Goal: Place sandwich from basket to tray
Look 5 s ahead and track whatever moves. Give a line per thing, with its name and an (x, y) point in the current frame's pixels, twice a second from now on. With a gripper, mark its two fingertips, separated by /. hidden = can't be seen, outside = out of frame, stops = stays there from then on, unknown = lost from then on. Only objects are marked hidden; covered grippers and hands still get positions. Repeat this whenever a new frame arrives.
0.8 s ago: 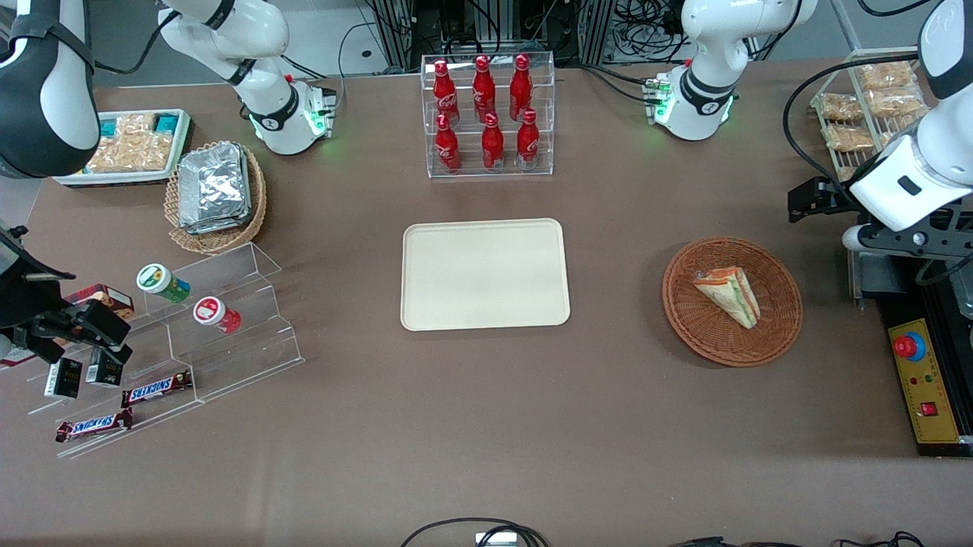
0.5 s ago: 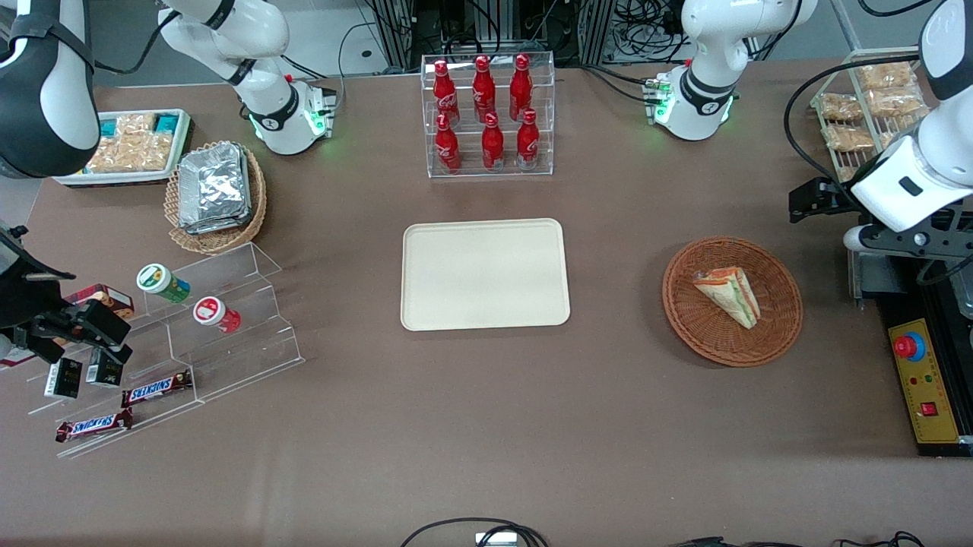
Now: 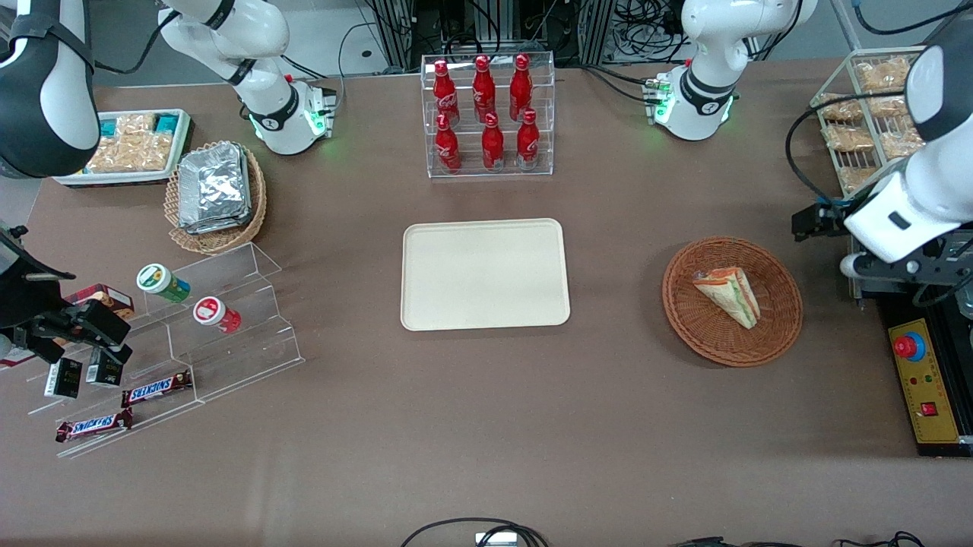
wrapped triangular sandwich: (730, 293) (730, 293) (730, 293) (730, 293) (730, 293) (730, 293) (730, 293) (722, 294) (711, 296) (694, 297) (619, 289)
gripper: (799, 238)/(861, 242) (771, 269)/(822, 263) (748, 281)/(789, 263) (739, 292)/(774, 268) (725, 299)/(755, 275) (715, 297)/(743, 273) (718, 292)/(732, 280) (735, 296)/(745, 287) (724, 290)/(733, 285) (683, 277)/(692, 273) (610, 259)/(620, 258)

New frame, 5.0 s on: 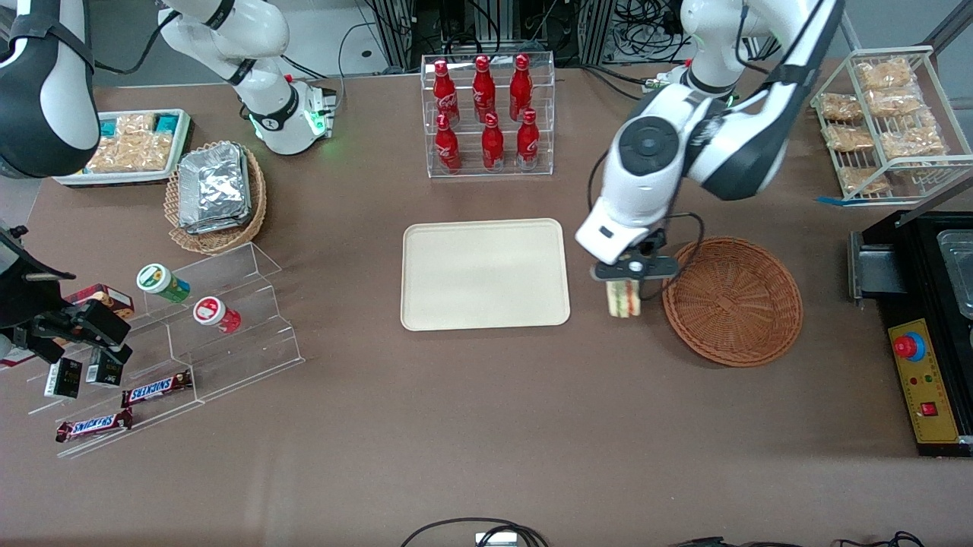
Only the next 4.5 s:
wrapped triangular sandwich: (623, 290) (561, 280) (545, 273) (530, 266) stops
gripper: (615, 260)/(625, 260) (558, 253)/(567, 254) (531, 251)/(539, 251) (524, 248)/(532, 248) (522, 248)/(534, 248) (507, 252)/(546, 252) (532, 300)/(573, 290) (614, 339)/(657, 316) (698, 320)/(748, 301) (775, 280)/(834, 271)

